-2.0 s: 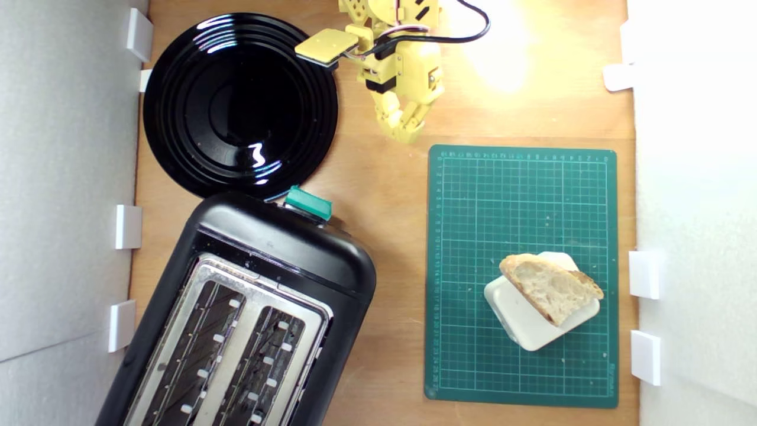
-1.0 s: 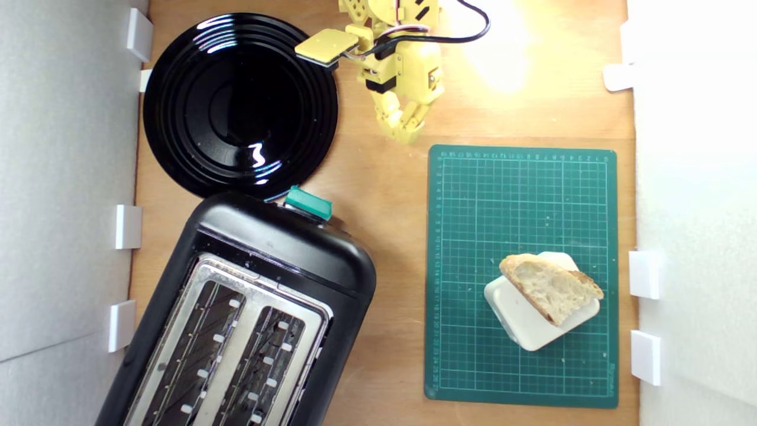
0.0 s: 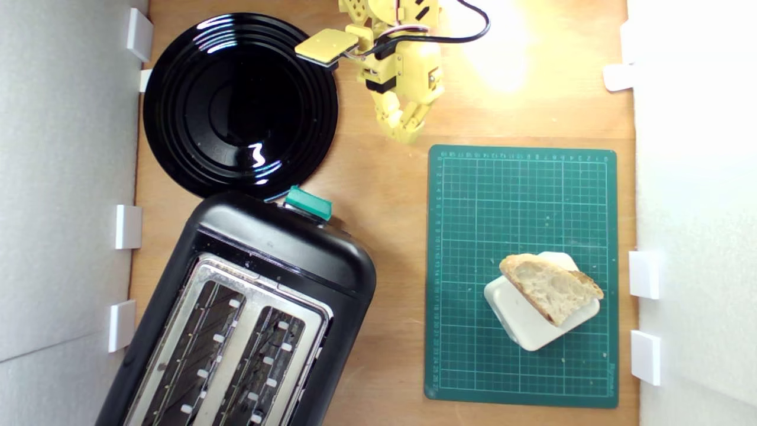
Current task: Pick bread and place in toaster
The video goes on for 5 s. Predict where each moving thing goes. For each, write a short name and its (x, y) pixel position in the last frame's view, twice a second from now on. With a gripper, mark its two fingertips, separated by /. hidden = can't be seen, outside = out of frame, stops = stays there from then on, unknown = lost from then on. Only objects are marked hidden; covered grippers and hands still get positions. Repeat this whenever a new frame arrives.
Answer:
robot's right gripper: (402, 142)/(397, 137) (402, 142)/(397, 137) (402, 142)/(397, 137) (405, 143)/(401, 139) (436, 190)/(433, 187) (438, 229)/(435, 226) (471, 211)/(466, 210) (480, 189)/(476, 189) (488, 190)/(479, 192) (496, 207)/(477, 209) (504, 206)/(484, 208)

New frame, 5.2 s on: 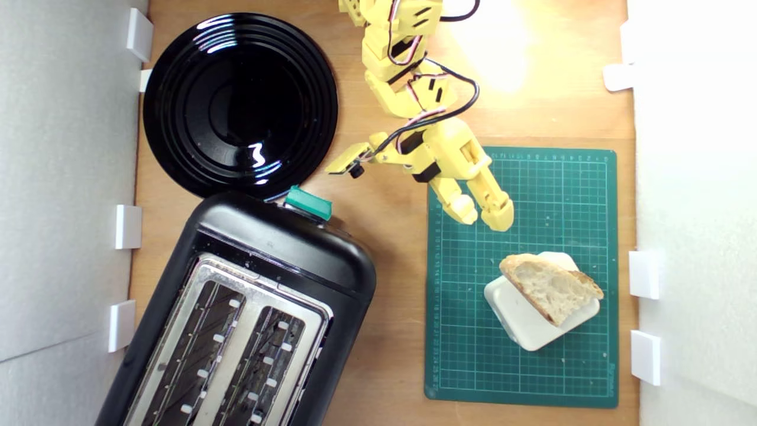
robot's right gripper: (504, 209)/(482, 211) (498, 214)/(478, 217) (496, 216)/(478, 218) (509, 220)/(491, 224) (511, 232)/(493, 236) (517, 237)/(497, 241) (524, 247)/(502, 250) (530, 249)/(507, 253) (529, 254)/(506, 258) (530, 257)/(506, 261) (535, 258)/(512, 263)

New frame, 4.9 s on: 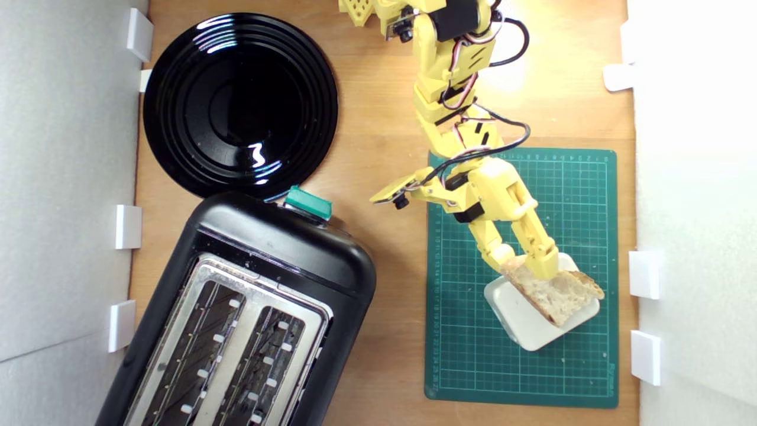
slice of bread: (551, 288) (558, 292) (561, 297) (580, 320) (564, 282) (538, 228) (448, 201) (323, 197) (229, 216) (180, 231) (193, 262)
robot's right gripper: (534, 258)/(511, 263) (524, 252)/(512, 255) (528, 254)/(517, 257) (536, 306)/(522, 303) (550, 282)/(528, 280) (513, 232)/(478, 228) (396, 133)/(356, 127) (327, 136)/(283, 123) (230, 172)/(197, 146) (193, 195)/(166, 165) (203, 236)/(177, 206)

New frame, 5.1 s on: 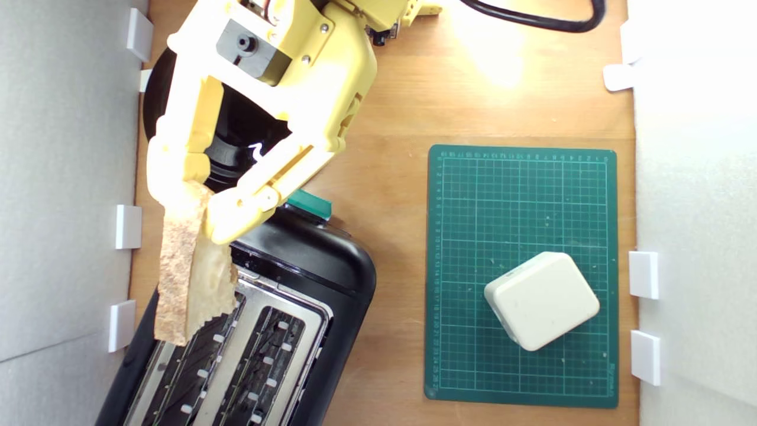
slice of bread: (195, 269) (186, 271) (176, 273) (198, 289) (200, 293) (194, 305) (198, 318) (205, 328) stops
robot's right gripper: (200, 234)/(175, 204) (203, 252)/(179, 222) (179, 254)/(158, 223) (196, 271)/(175, 242) (199, 280)/(179, 252) (193, 300)/(172, 272) (197, 318)/(177, 291) (200, 331)/(180, 306) (209, 334)/(189, 310) (207, 349)/(172, 303) (184, 380)/(134, 323)

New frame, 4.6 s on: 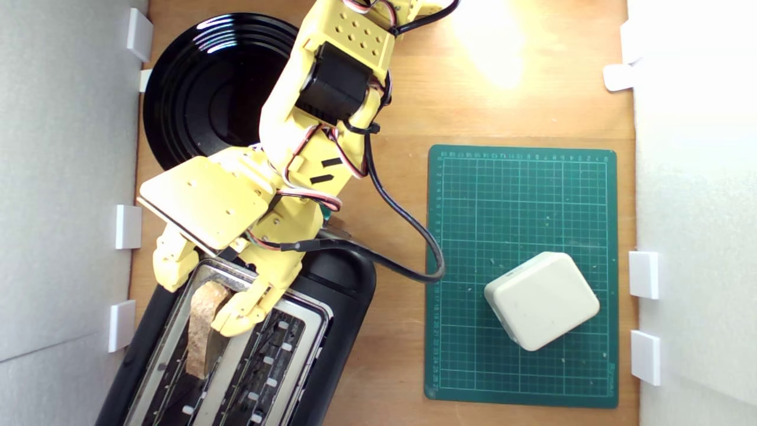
robot's right gripper: (208, 350)/(170, 303) (176, 370)/(122, 310) (347, 279)/(288, 256) (450, 217)/(417, 203) (419, 190)/(401, 179) (397, 165)/(395, 164) (403, 150)/(402, 149) (399, 143)/(398, 142) stops

